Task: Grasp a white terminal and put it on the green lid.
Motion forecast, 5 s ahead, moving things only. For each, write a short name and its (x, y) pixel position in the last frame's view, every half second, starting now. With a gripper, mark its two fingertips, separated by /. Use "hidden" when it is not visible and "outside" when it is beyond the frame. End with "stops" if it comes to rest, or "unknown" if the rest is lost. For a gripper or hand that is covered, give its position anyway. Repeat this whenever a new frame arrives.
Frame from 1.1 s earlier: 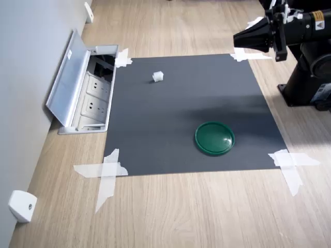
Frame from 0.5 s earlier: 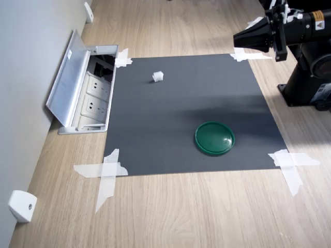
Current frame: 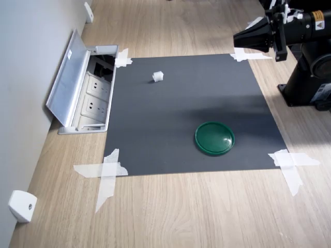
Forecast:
white terminal: (158, 76) (158, 76) (158, 76) (158, 76) (158, 76) (158, 76) (158, 76) (158, 77) (176, 87) (206, 104) (210, 113)
black robot gripper: (234, 38)/(234, 44) (231, 40)/(232, 47) (228, 42)/(230, 49) (214, 50)/(218, 55) (190, 64)/(196, 71) (167, 60)/(176, 73) (157, 68)/(166, 80) (156, 75)/(161, 84) (173, 88)/(178, 93) (202, 105)/(209, 110) (203, 113)/(215, 119)

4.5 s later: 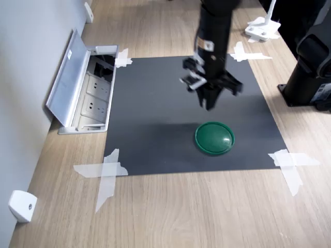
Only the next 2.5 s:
white terminal: (206, 104) (210, 113) (215, 122) (214, 126) (210, 125) (210, 125)
black robot gripper: (202, 105)/(209, 110) (203, 113)/(215, 119) (204, 121)/(220, 129) (203, 122)/(217, 129) (207, 90)/(212, 95) (218, 52)/(222, 58)

